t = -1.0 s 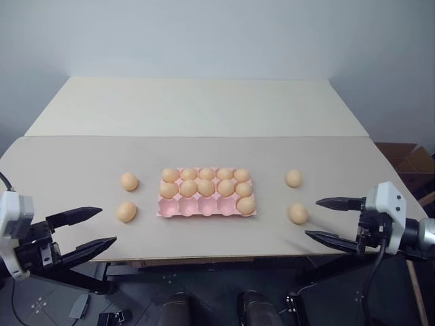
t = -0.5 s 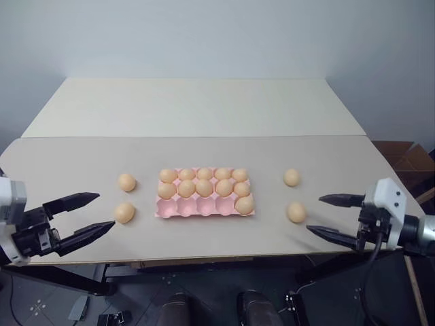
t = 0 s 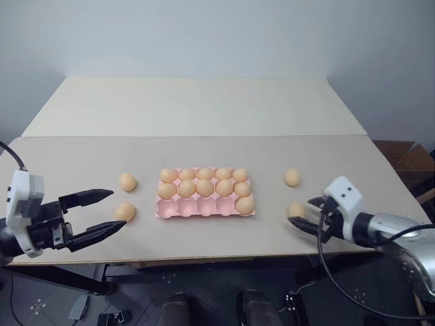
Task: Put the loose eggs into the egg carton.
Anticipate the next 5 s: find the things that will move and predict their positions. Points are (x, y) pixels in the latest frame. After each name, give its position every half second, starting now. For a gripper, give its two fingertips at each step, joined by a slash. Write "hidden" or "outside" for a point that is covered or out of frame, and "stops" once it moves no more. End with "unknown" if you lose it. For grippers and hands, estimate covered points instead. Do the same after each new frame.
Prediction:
beige egg: (296, 213) (293, 206) (238, 194) (223, 205) (223, 205) (222, 205) (224, 205) (220, 205) hidden (225, 206) (223, 205)
beige egg: (292, 177) (292, 177) hidden (290, 177) (290, 176) (288, 176) (291, 177) (273, 160) (200, 194) (204, 202) (204, 206)
left gripper: (113, 192)/(127, 221) (113, 193)/(127, 221) (116, 192)/(129, 222) (112, 194)/(126, 222) (105, 196)/(119, 223) (98, 197)/(114, 223) (97, 197)/(113, 223) (97, 199)/(113, 226) (97, 202)/(113, 230) (91, 206)/(109, 232) (86, 213)/(108, 232)
right gripper: (306, 201)/(287, 218) (299, 200)/(284, 210) (245, 187)/(230, 200) (262, 194)/(243, 211) (310, 186)/(287, 203) (314, 180)/(290, 193) (288, 166)/(276, 181) (277, 155)/(260, 164) (207, 192)/(192, 204) (251, 175)/(233, 194) (284, 181)/(267, 204)

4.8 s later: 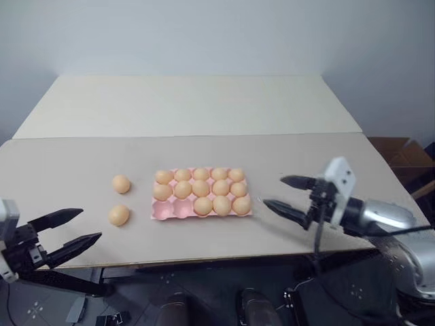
beige egg: (119, 215) (123, 213) (124, 212) (148, 206) (178, 202) (184, 206) stops
beige egg: (121, 184) (125, 183) (126, 182) (127, 182) (127, 182) hidden (129, 181) (129, 181) (128, 182) (137, 178) (162, 200)
left gripper: (84, 210)/(102, 234) (90, 218)/(116, 230) (106, 214)/(131, 219) (142, 201)/(161, 207) (176, 193)/(192, 206) (153, 184)/(174, 203) (93, 200)/(119, 218) (87, 185)/(115, 196) (113, 175)/(138, 178) (133, 172)/(153, 177) (159, 185)/(178, 200)
right gripper: (279, 179)/(262, 201) (290, 183)/(275, 208) (291, 182)/(277, 209) (289, 179)/(273, 206) (288, 178)/(270, 205) (285, 177)/(268, 203) (286, 179)/(270, 206) (285, 177)/(270, 205) (283, 175)/(268, 202) (283, 174)/(266, 201) (282, 174)/(264, 201)

